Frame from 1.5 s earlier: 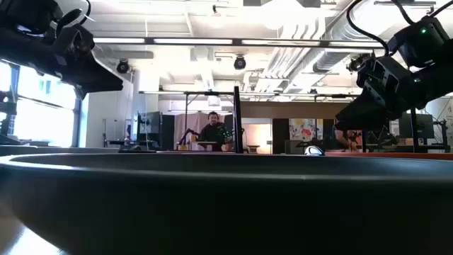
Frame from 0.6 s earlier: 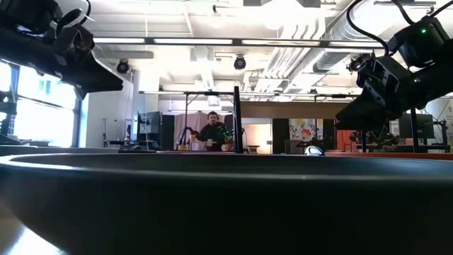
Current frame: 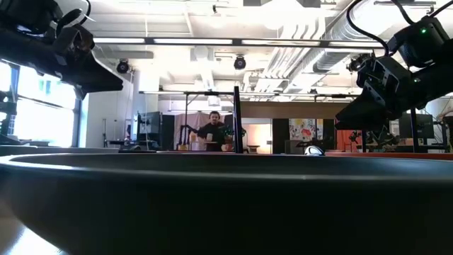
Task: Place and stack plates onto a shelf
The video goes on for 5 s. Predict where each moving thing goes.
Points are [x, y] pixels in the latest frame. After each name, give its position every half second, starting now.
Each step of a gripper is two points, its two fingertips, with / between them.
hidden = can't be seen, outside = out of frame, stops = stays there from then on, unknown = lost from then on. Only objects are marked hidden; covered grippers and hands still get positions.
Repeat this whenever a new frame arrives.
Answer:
robot's left gripper: [123, 87]/[122, 84] [123, 87]/[122, 84] [123, 87]/[122, 84] [123, 87]/[123, 83] [122, 90]/[124, 85] [127, 77]/[128, 72] [128, 3]/outside [127, 14]/[130, 10] [124, 20]/[128, 16] [125, 20]/[128, 16] [127, 23]/[131, 19]
robot's right gripper: [336, 118]/[335, 126] [336, 118]/[335, 126] [336, 118]/[335, 126] [335, 117]/[335, 126] [331, 114]/[334, 125] [327, 110]/[330, 121] [306, 24]/[308, 34] [341, 23]/[349, 31] [373, 78]/[383, 83] [405, 112]/[419, 116] [446, 114]/outside

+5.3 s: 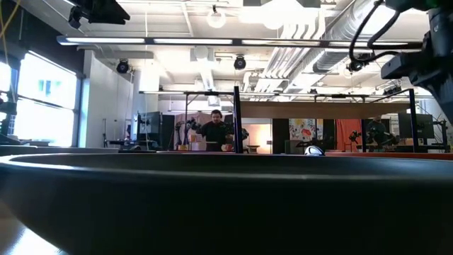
red plate: [402, 166] [402, 166] [402, 166] [402, 166] [401, 165] [401, 164] [401, 159] [403, 153] [403, 156] [400, 158] [399, 161]

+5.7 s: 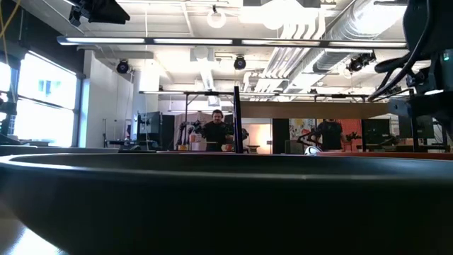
red plate: [398, 165] [397, 161] [397, 159] [398, 159] [406, 142] [404, 132] [389, 112] [356, 76] [333, 58] [338, 71] [339, 84]
robot's right gripper: outside outside outside outside outside [447, 96]/[447, 96] [430, 83]/[430, 83] [396, 62]/[396, 62] [370, 51]/[370, 51] [383, 64]/[383, 64] [377, 69]/[377, 69]

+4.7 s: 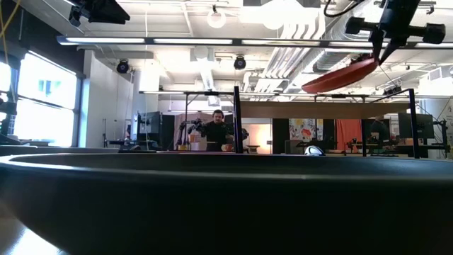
red plate: [340, 76] [338, 89] [340, 90] [340, 92] [341, 93] [341, 94] [340, 94] [342, 94] stops
robot's right gripper: [377, 65]/[377, 65] [374, 75]/[374, 75] [378, 84]/[378, 84] [380, 91]/[380, 91] [381, 92]/[381, 92] [381, 94]/[381, 94] [382, 95]/[382, 95] [383, 96]/[383, 96] [389, 93]/[389, 93] [392, 95]/[392, 95] [384, 97]/[385, 97]

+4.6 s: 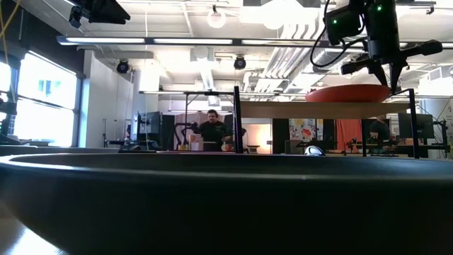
robot's left gripper: [127, 22]/[131, 19] [127, 22]/[131, 20] [127, 22]/[131, 20] [127, 22]/[131, 20] [127, 22]/[131, 20] [127, 22]/[131, 20] [127, 22]/[131, 20] [127, 22]/[131, 20] [127, 22]/[131, 19] [127, 22]/[131, 19] [132, 10]/[136, 5]
robot's right gripper: [392, 95]/[392, 95] [386, 96]/[386, 96] [388, 94]/[388, 94] [387, 93]/[387, 93] [386, 93]/[386, 93] [380, 93]/[391, 92] [348, 69]/[360, 70] [287, 33]/[293, 42] [266, 59]/[273, 67] [262, 59]/[265, 74] [267, 56]/[267, 71]

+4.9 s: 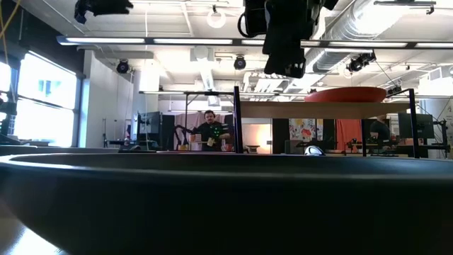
purple plate: hidden hidden hidden hidden hidden hidden hidden [238, 133] [236, 84] [248, 31] [274, 9]
robot's left gripper: [131, 11]/[135, 7] [137, 24]/[139, 16] [147, 38]/[149, 29] [154, 50]/[157, 42] [157, 54]/[160, 47] [157, 55]/[161, 48] stops
robot's right gripper: [267, 56]/[268, 71] [278, 57]/[271, 71] [283, 114]/[271, 118] [291, 151]/[278, 152] [286, 165]/[275, 163] [291, 174]/[279, 171] [281, 168]/[280, 168] [266, 118]/[266, 118] [258, 55]/[258, 55] outside outside

